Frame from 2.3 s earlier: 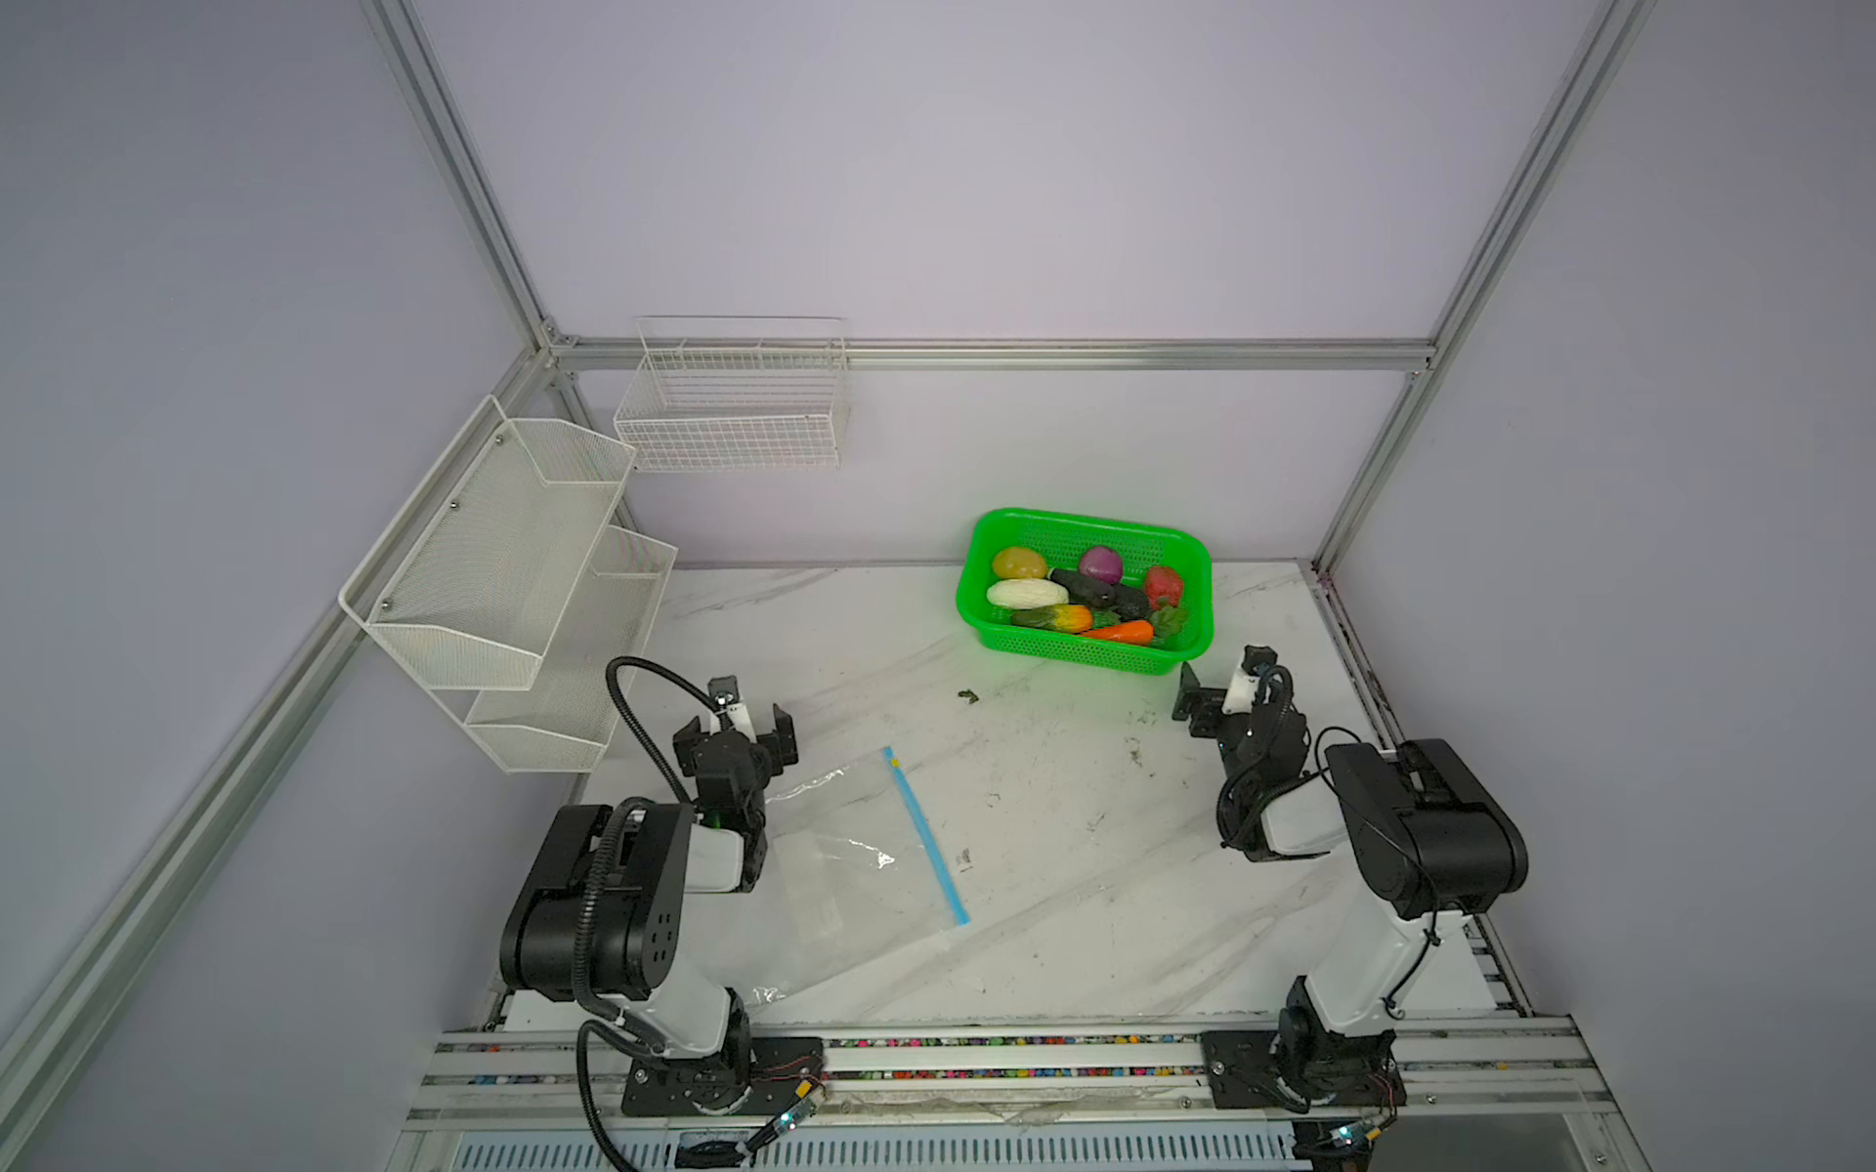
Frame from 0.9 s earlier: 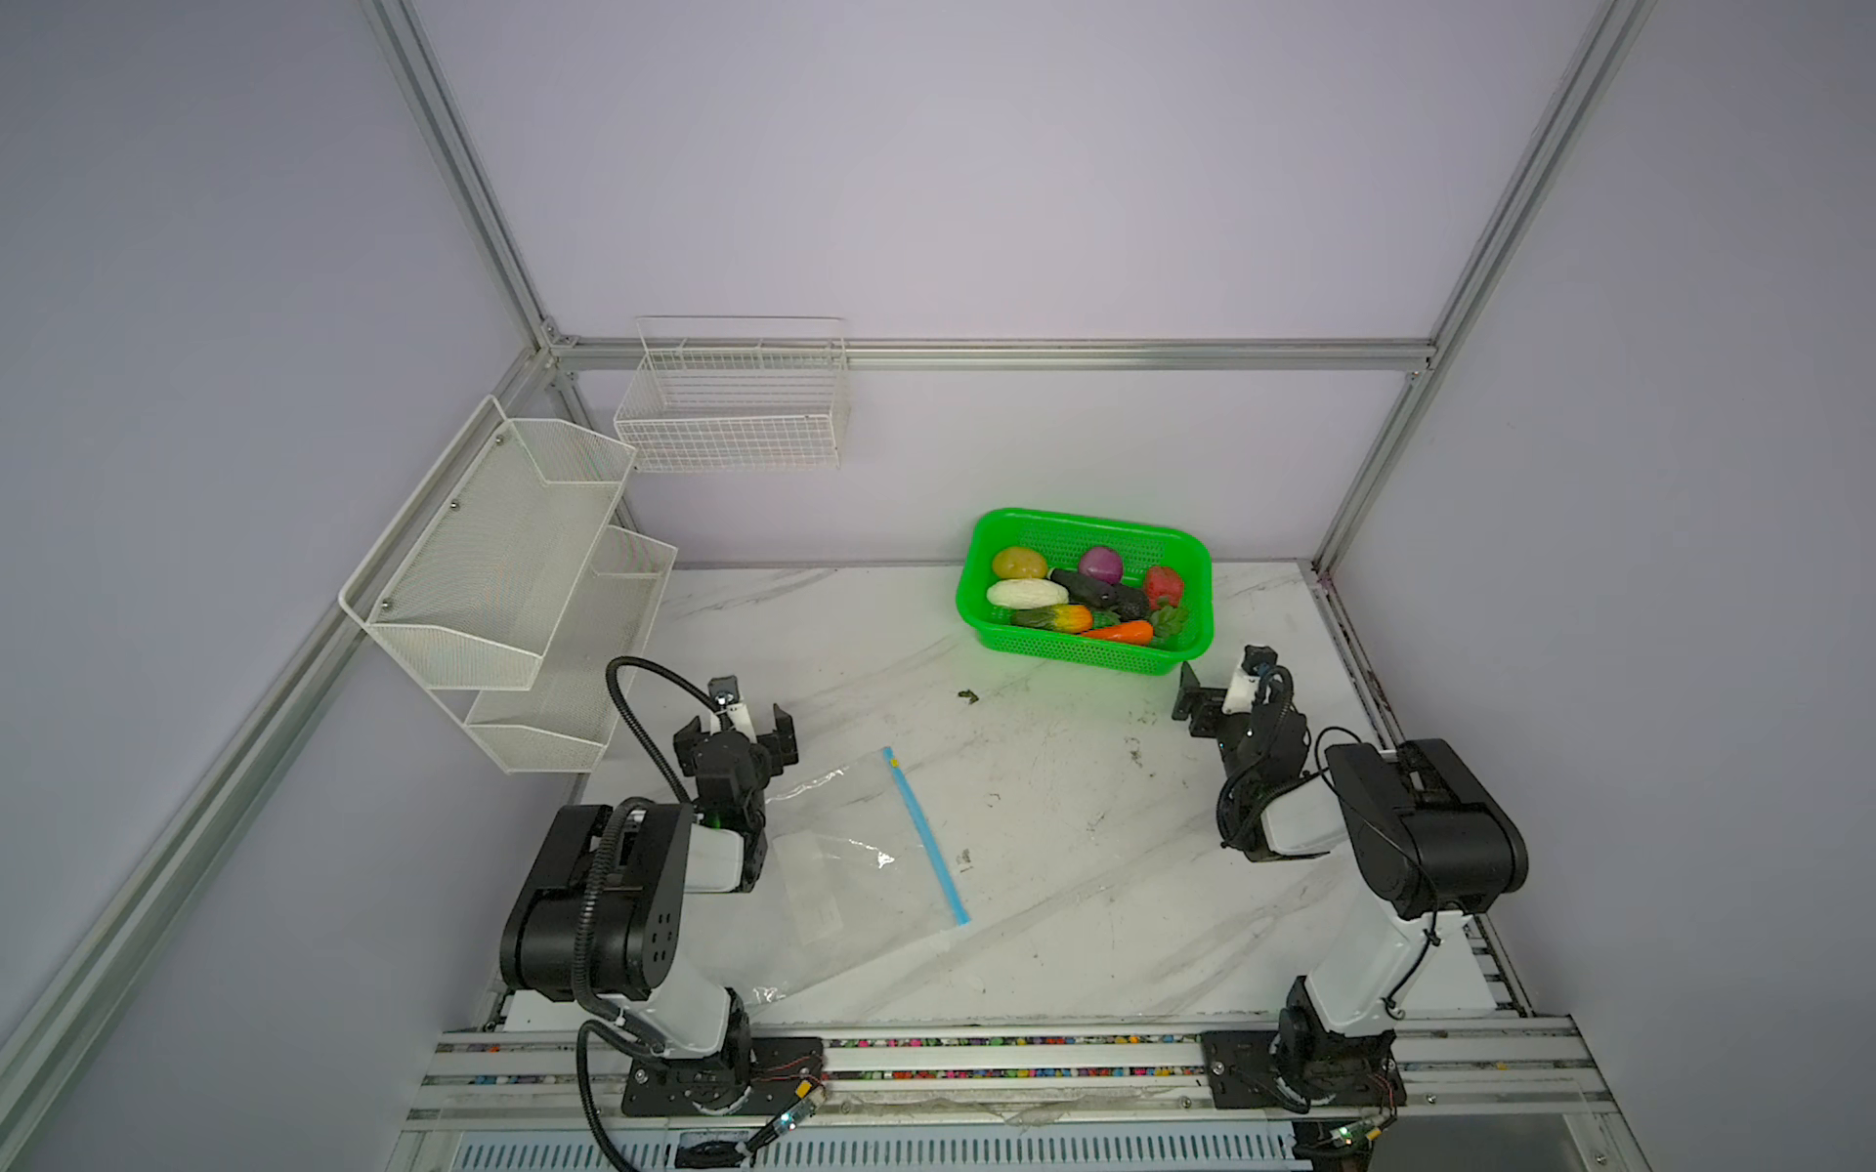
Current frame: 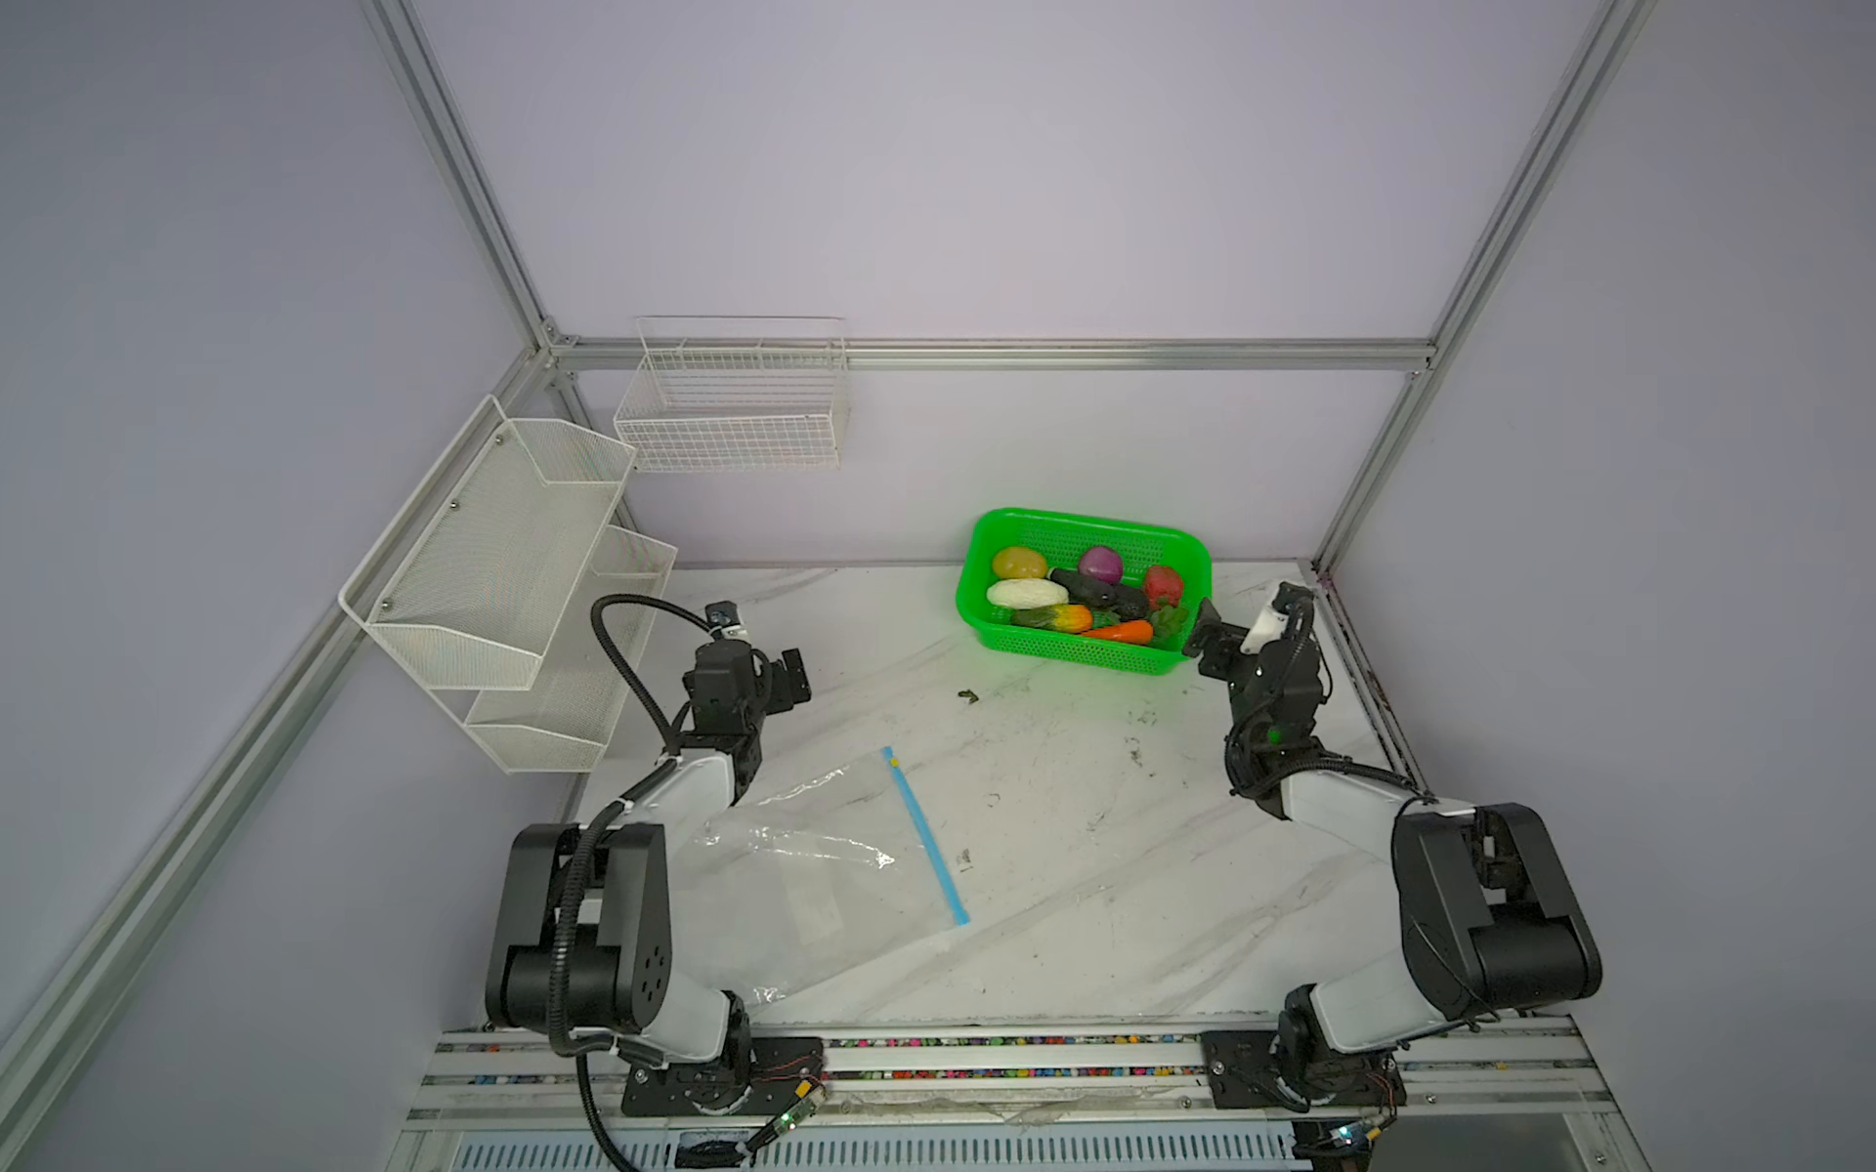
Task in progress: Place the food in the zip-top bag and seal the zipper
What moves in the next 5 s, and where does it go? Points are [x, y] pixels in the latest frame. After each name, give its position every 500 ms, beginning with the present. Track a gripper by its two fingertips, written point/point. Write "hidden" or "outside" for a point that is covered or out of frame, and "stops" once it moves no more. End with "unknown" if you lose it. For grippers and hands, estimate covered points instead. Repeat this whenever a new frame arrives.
green basket of vegetables: [1085, 592] [1085, 592] [1085, 592] [1085, 592] [1085, 592] [1089, 588] [1087, 593] [1083, 605] [1080, 616] [1076, 624] [1073, 630]
purple onion: [1099, 565] [1099, 565] [1099, 565] [1099, 565] [1099, 565] [1099, 565] [1092, 571] [1085, 582] [1081, 592] stops
robot's left gripper: [723, 670]/[793, 656] [843, 615]/[897, 598] [921, 587]/[967, 572] [963, 589]/[1007, 578] [973, 594]/[1013, 583] [978, 589]/[1015, 578] [976, 590]/[1013, 579] [971, 620]/[1011, 608] [962, 643]/[1003, 631] [959, 660]/[1001, 647] [943, 667]/[992, 654]
robot's right gripper: [1206, 602]/[1274, 620] [1206, 548]/[1264, 575] [1197, 581]/[1246, 613] [1178, 592]/[1224, 624] [1166, 594]/[1210, 624] [1167, 576]/[1211, 605] [1166, 577]/[1208, 604] [1166, 583]/[1207, 609] [1156, 596]/[1198, 620] stops

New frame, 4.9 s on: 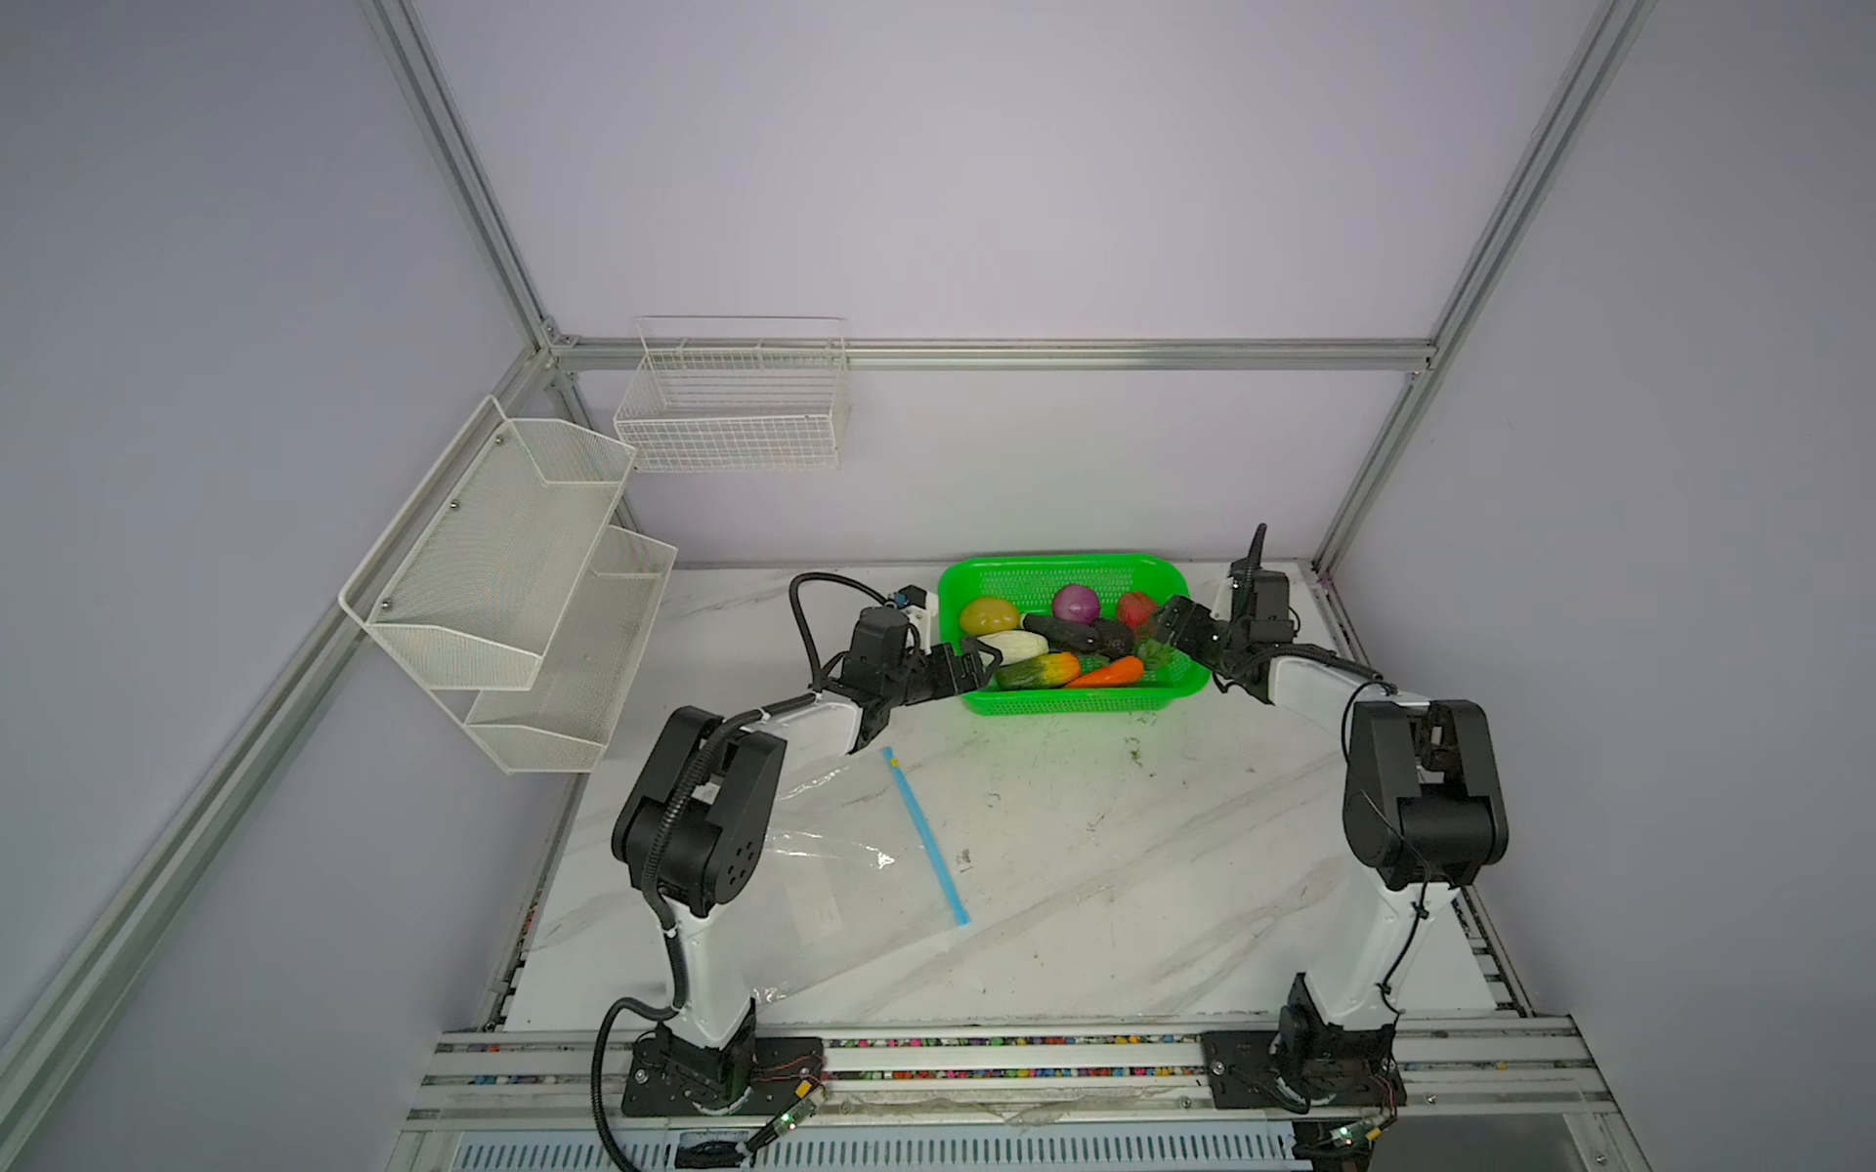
clear zip-top bag with blue zipper: [821, 870] [821, 870] [821, 870] [821, 870] [821, 870] [821, 870] [820, 869] [816, 864] [813, 860] [823, 818] [820, 801]
robot's left gripper: [954, 668]/[1000, 655] [908, 647]/[961, 627] [898, 736]/[948, 717] [875, 798]/[918, 775] [874, 810]/[913, 783] [875, 820]/[915, 792] [875, 833]/[914, 805] [877, 832]/[915, 803] [877, 829]/[916, 800] [878, 774]/[920, 755] [893, 774]/[931, 769]
robot's right gripper: [1152, 615]/[1196, 640] [1163, 594]/[1210, 618] [1029, 744]/[1067, 743] [956, 816]/[978, 812] [927, 838]/[939, 835] [928, 845]/[939, 843] [929, 858]/[935, 857] [927, 862]/[930, 861] [921, 852]/[922, 851] [924, 814]/[925, 814] [910, 817]/[910, 817]

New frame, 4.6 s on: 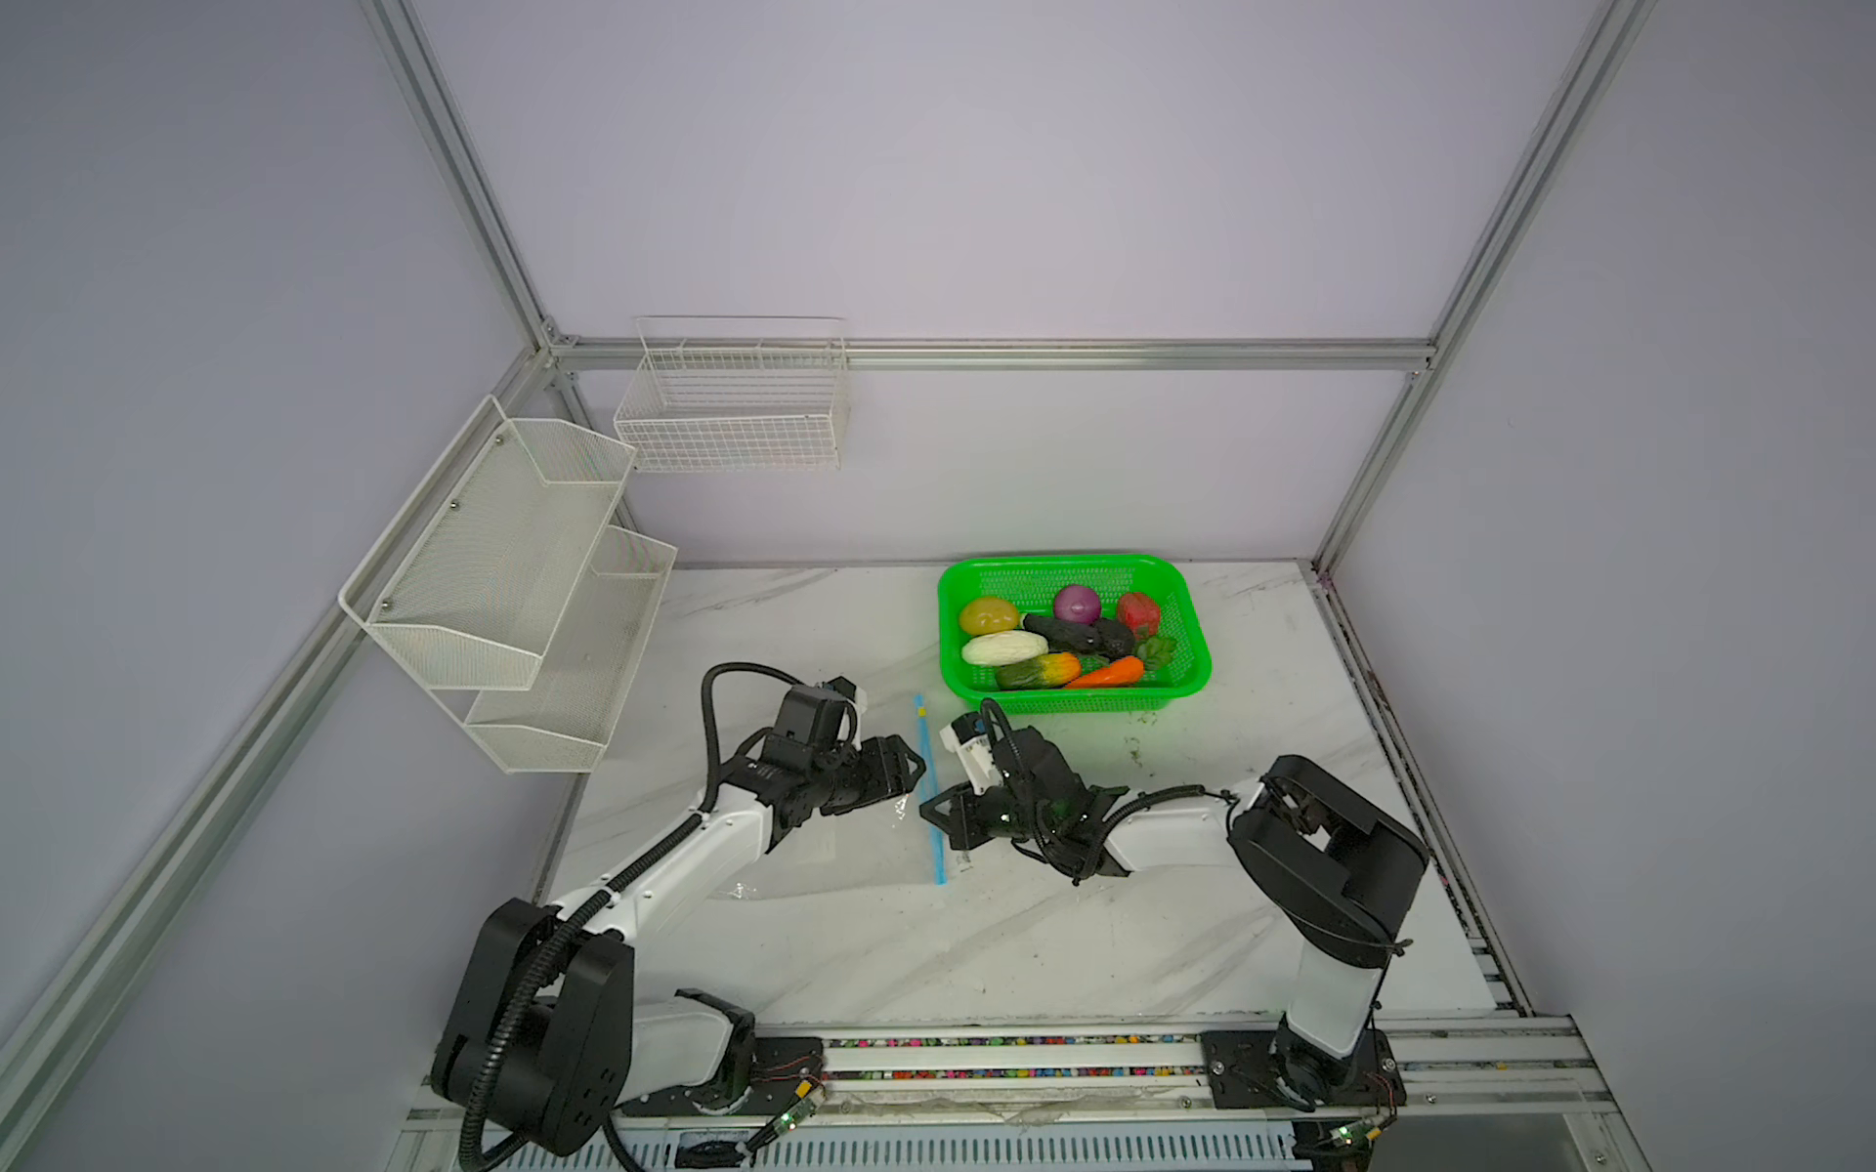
robot's left gripper: [882, 780]/[923, 766] [897, 772]/[931, 770] [895, 787]/[920, 786] [904, 786]/[923, 785] [907, 785]/[913, 785] [905, 785]/[907, 785] [903, 768]/[905, 768] [898, 771]/[899, 771] [904, 760]/[905, 760] [891, 749]/[893, 749] [871, 743]/[873, 743]
robot's right gripper: [922, 812]/[923, 812] [908, 816]/[909, 816] [907, 817]/[908, 816] [907, 817]/[908, 816] [905, 816]/[905, 816] [904, 816]/[908, 813] [922, 788]/[941, 780] [929, 763]/[953, 755] [914, 762]/[928, 758] stops

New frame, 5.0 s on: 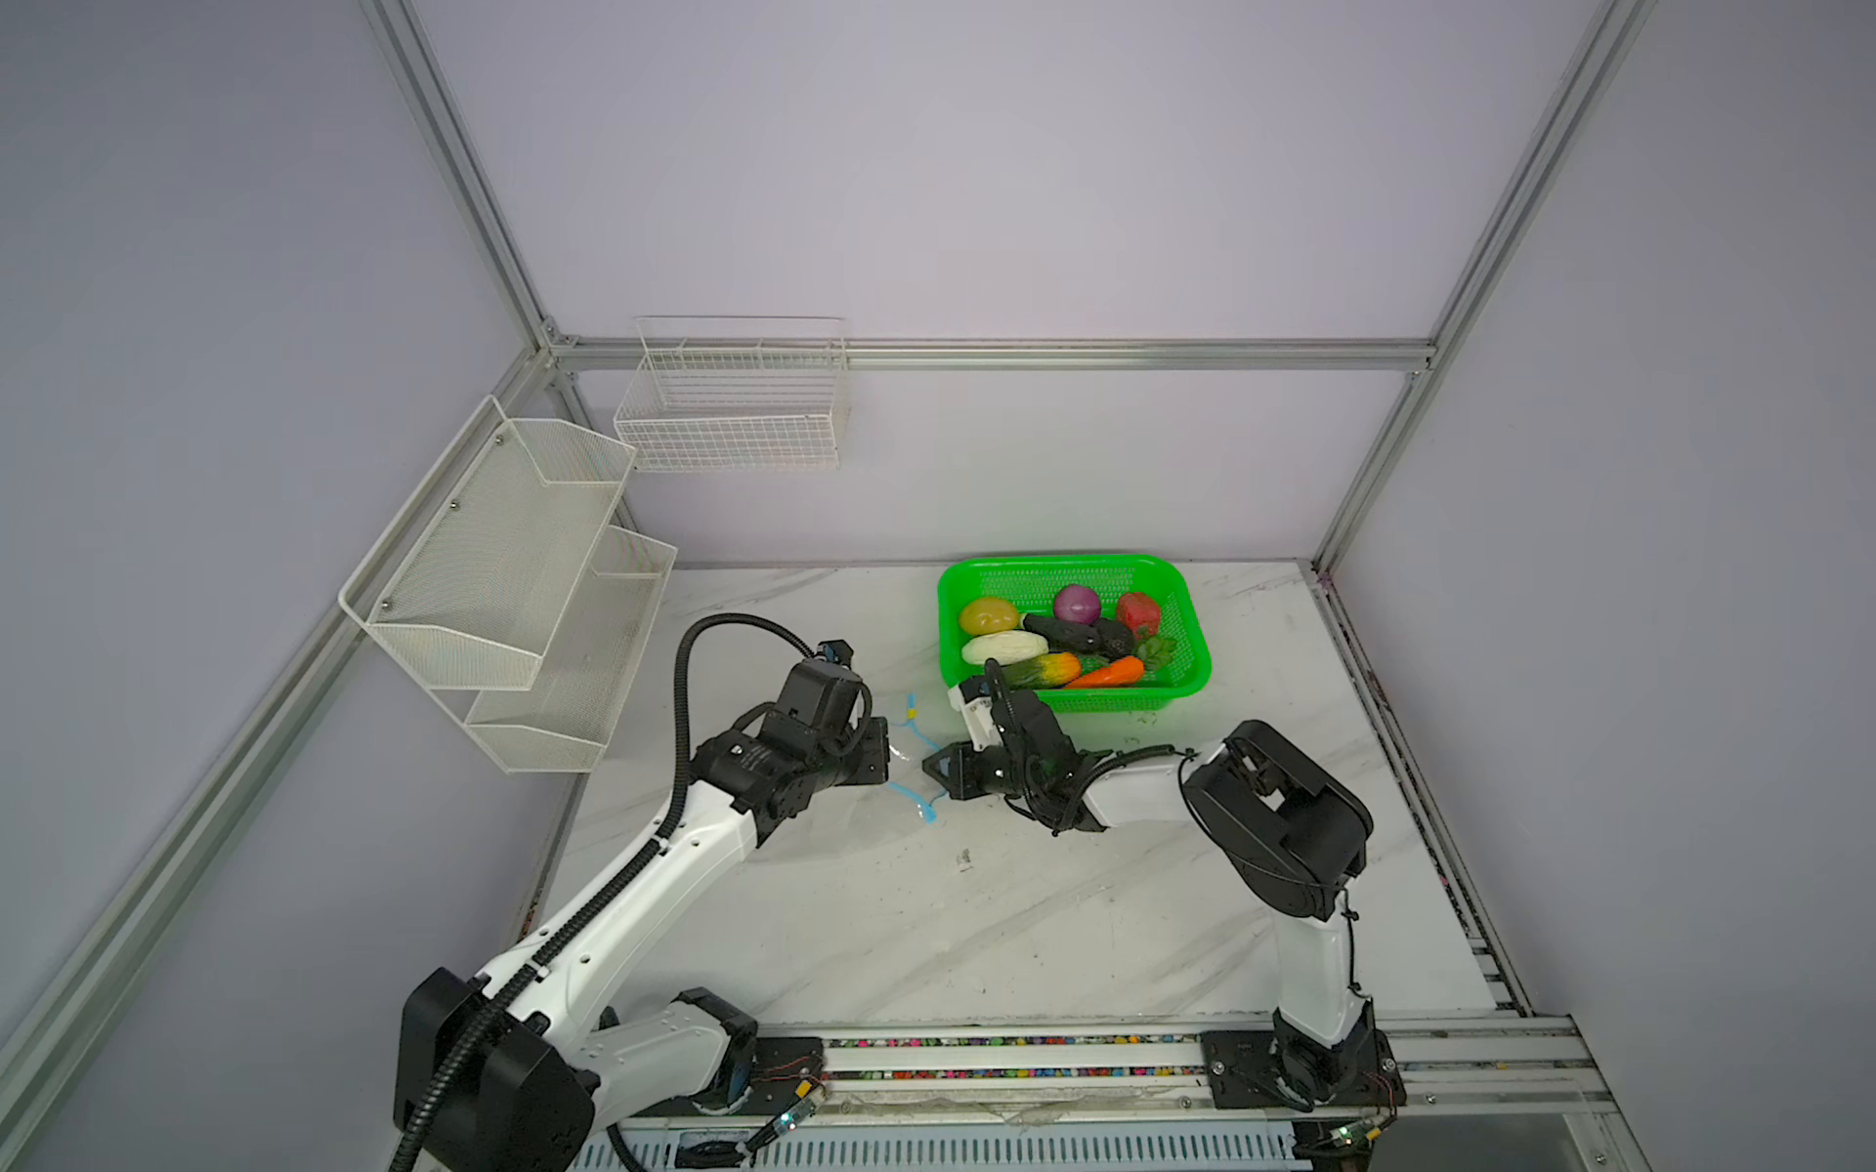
robot's left gripper: [871, 743]/[873, 743] [858, 743]/[860, 743] [880, 745]/[881, 745] [890, 739]/[891, 738] [894, 738]/[895, 738] [898, 739]/[900, 739] [899, 742]/[901, 742] [901, 746]/[903, 746] stops
robot's right gripper: [925, 765]/[931, 764] [924, 767]/[930, 766] [912, 767]/[929, 765] [905, 749]/[934, 745] [914, 750]/[948, 746] [970, 665]/[1008, 662] [1033, 618]/[1075, 619] [1058, 599]/[1100, 600] stops

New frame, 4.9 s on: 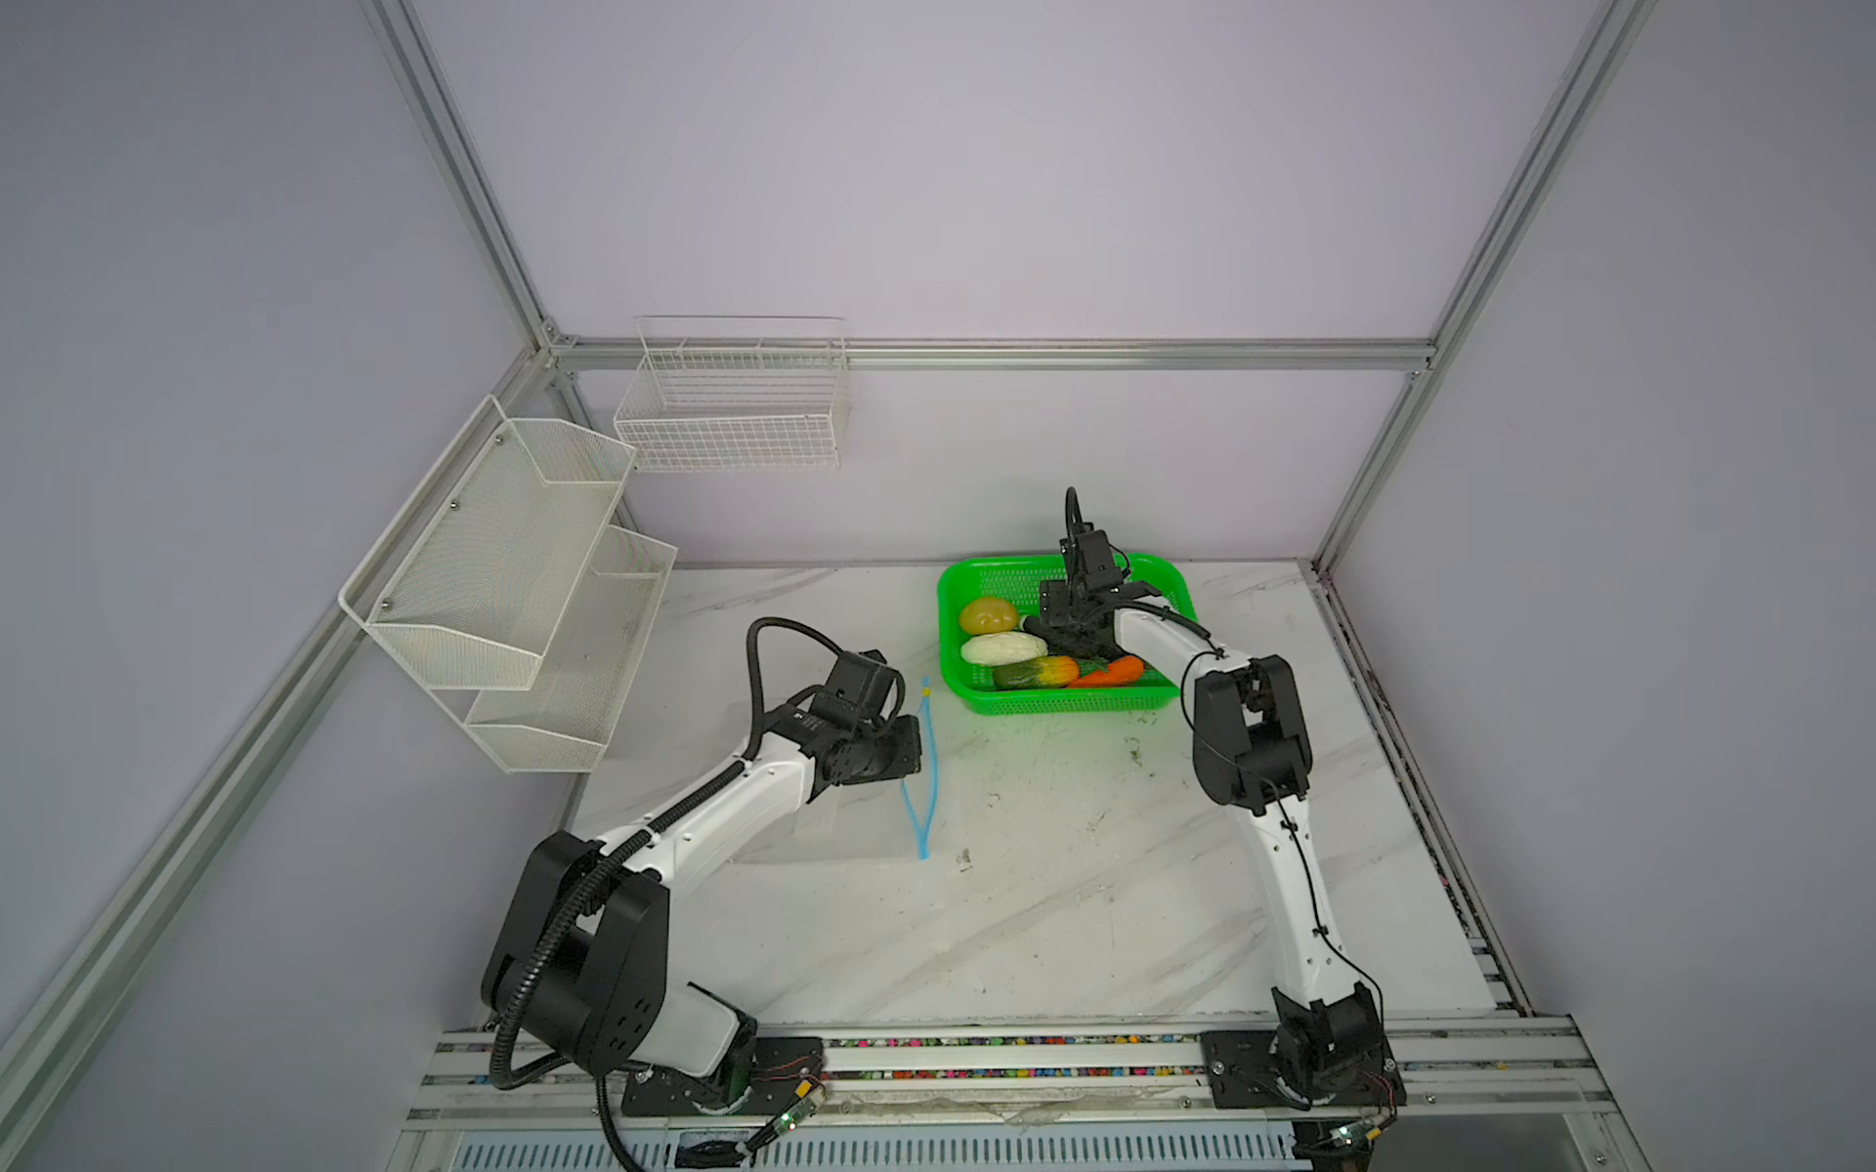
purple onion: hidden hidden hidden hidden hidden hidden hidden [991, 701] [959, 743] [947, 751] [940, 745]
robot's left gripper: [908, 754]/[910, 754] [908, 754]/[910, 754] [909, 756]/[910, 755] [909, 756]/[910, 755] [909, 756]/[910, 755] [909, 756]/[911, 755] [910, 754]/[912, 754] [915, 740]/[917, 739] [917, 739]/[919, 738] [921, 724]/[922, 724] [923, 718]/[924, 718]
robot's right gripper: [1051, 599]/[1097, 598] [1044, 605]/[1094, 603] [1046, 606]/[1091, 604] [1043, 603]/[1092, 602] [1042, 601]/[1087, 601] [1043, 582]/[1089, 583] [1034, 612]/[1080, 610] [964, 728]/[996, 717] [926, 751]/[951, 739] stops

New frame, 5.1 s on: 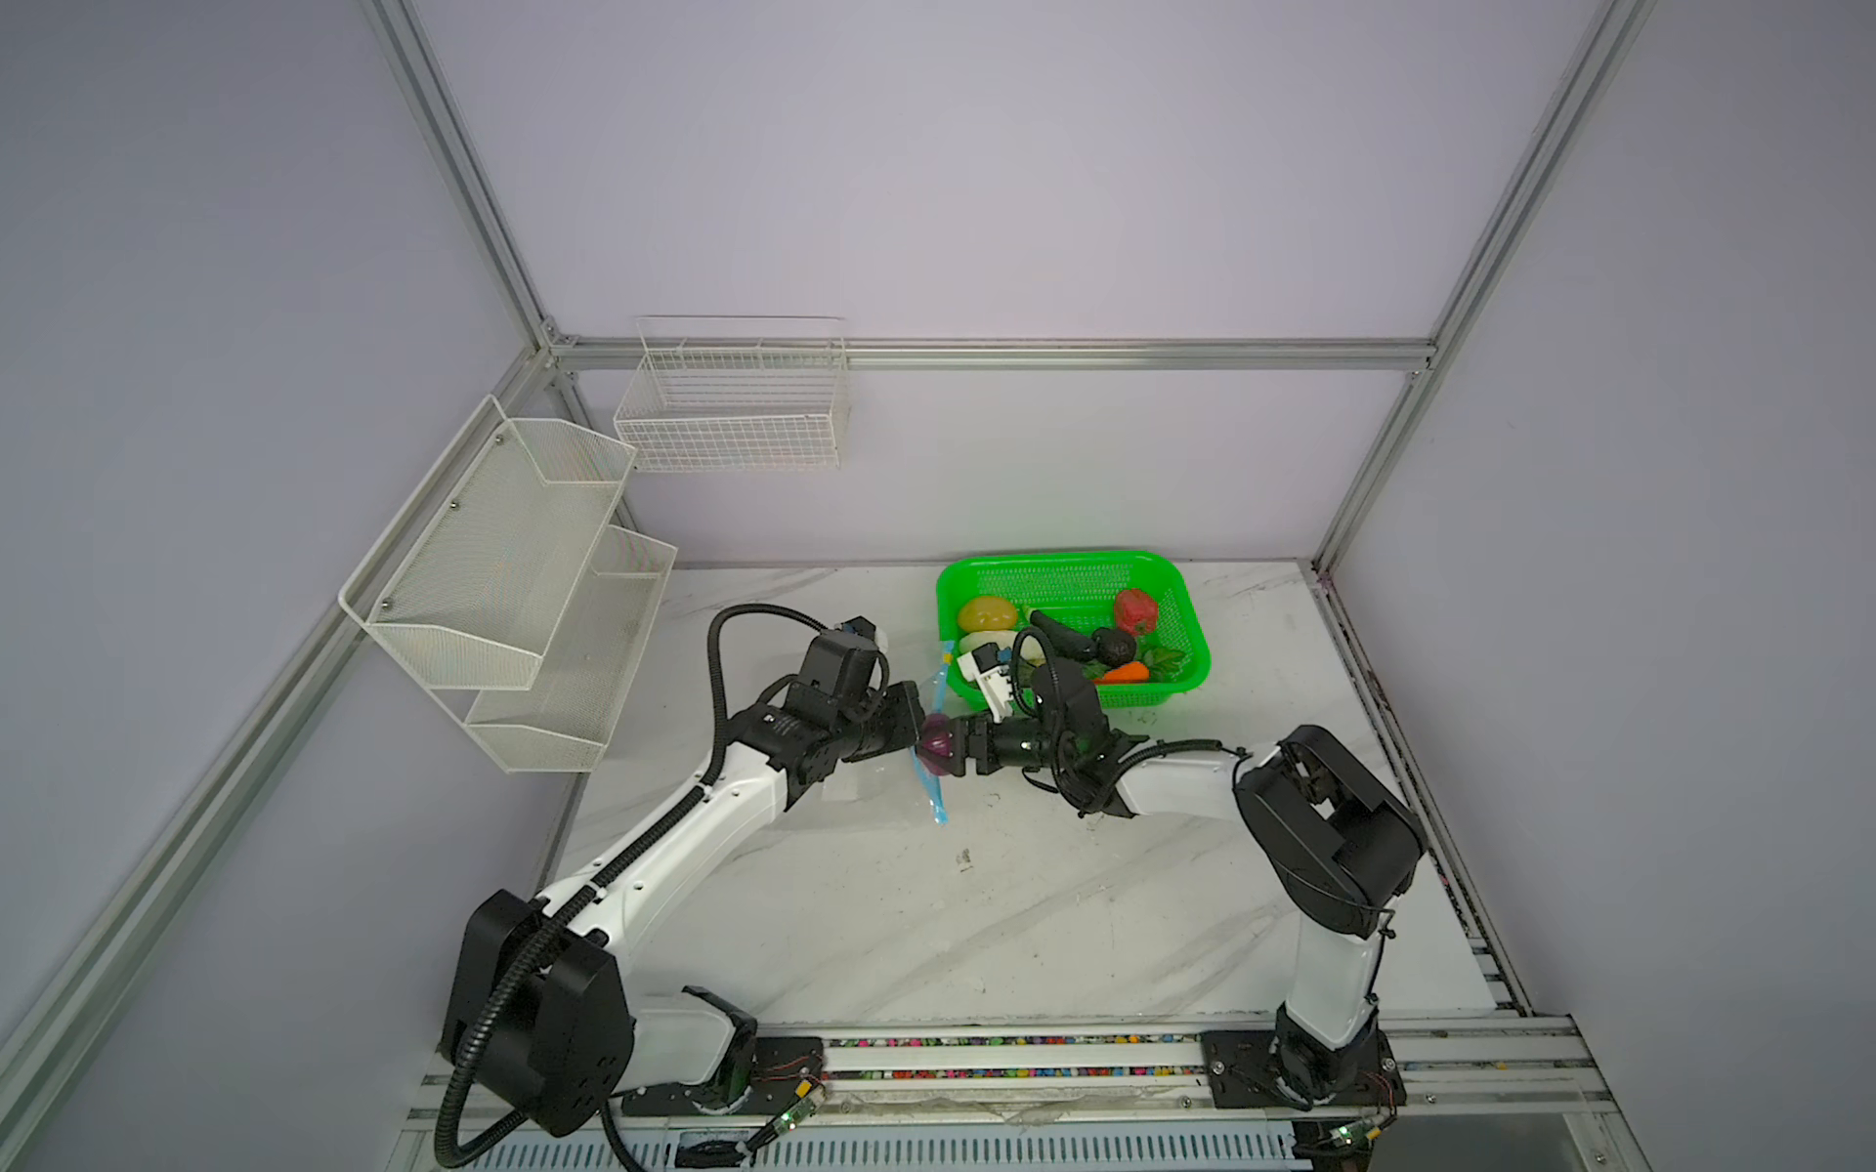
purple onion: [938, 741] [938, 744] [941, 738] [941, 735] [947, 732] [972, 720] [973, 719] [966, 735] [955, 741] [944, 741] [932, 750]
robot's right gripper: [910, 745]/[935, 738] [907, 741]/[932, 741] [913, 725]/[938, 738] [908, 723]/[934, 740] [920, 717]/[943, 739] [951, 697]/[969, 719] [958, 695]/[959, 712] [951, 714]/[949, 734] [942, 723]/[946, 747] [912, 726]/[929, 748] [906, 746]/[931, 762]

